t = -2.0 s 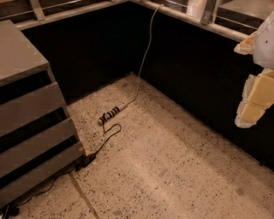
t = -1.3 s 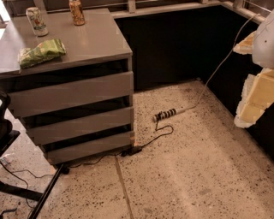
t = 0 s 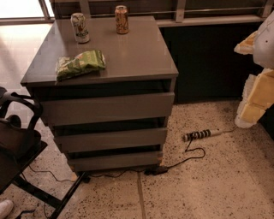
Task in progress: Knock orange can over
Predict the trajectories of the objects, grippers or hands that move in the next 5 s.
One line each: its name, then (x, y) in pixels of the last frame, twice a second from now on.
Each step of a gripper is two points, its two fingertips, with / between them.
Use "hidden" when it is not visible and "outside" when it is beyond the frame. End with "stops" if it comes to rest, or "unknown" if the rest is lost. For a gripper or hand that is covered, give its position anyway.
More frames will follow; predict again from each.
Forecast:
orange can: (122, 20) (156, 23) (163, 27) (157, 32) (152, 37) (153, 43) (154, 48) (155, 52) stops
robot gripper: (241, 124)/(235, 50) (241, 124)/(235, 50) (241, 124)/(235, 50) (241, 124)/(235, 50) (241, 124)/(235, 50) (241, 124)/(235, 50) (241, 124)/(235, 50) (238, 118)/(232, 46) (227, 101)/(226, 34) (217, 83)/(220, 22) (204, 70)/(209, 18)

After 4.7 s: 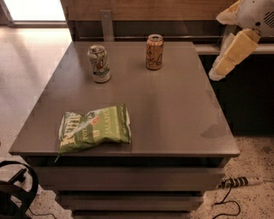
robot gripper: (213, 77)/(217, 18) (200, 67)/(205, 17) (190, 60)/(200, 18) (181, 54)/(198, 19) (177, 50)/(197, 18) (175, 47)/(197, 17) (173, 44)/(198, 15) (163, 46)/(188, 21) (158, 48)/(182, 27) (155, 52)/(179, 34) (151, 55)/(175, 38)

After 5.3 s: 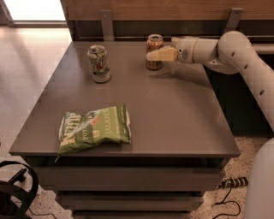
orange can: (155, 52) (155, 52) (155, 52) (155, 52) (155, 51) (153, 51) (153, 48) (158, 45) (163, 41) (167, 43) (168, 45)
robot gripper: (148, 56)/(172, 40) (145, 58)/(167, 43) (144, 59)/(161, 45) (146, 55)/(156, 47) (146, 54)/(153, 47) (145, 53)/(152, 47) (145, 51)/(151, 44) (150, 49)/(155, 41) (155, 47)/(160, 39) (159, 50)/(162, 42) (161, 53)/(164, 45)

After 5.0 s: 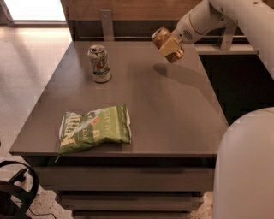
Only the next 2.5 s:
orange can: (168, 45) (166, 53) (162, 64) (161, 66) (161, 67) (160, 68)
robot gripper: (161, 53)/(164, 45) (160, 61)/(163, 53) (157, 73)/(161, 62) (156, 75)/(160, 65) (156, 75)/(159, 65) (155, 78)/(160, 64)

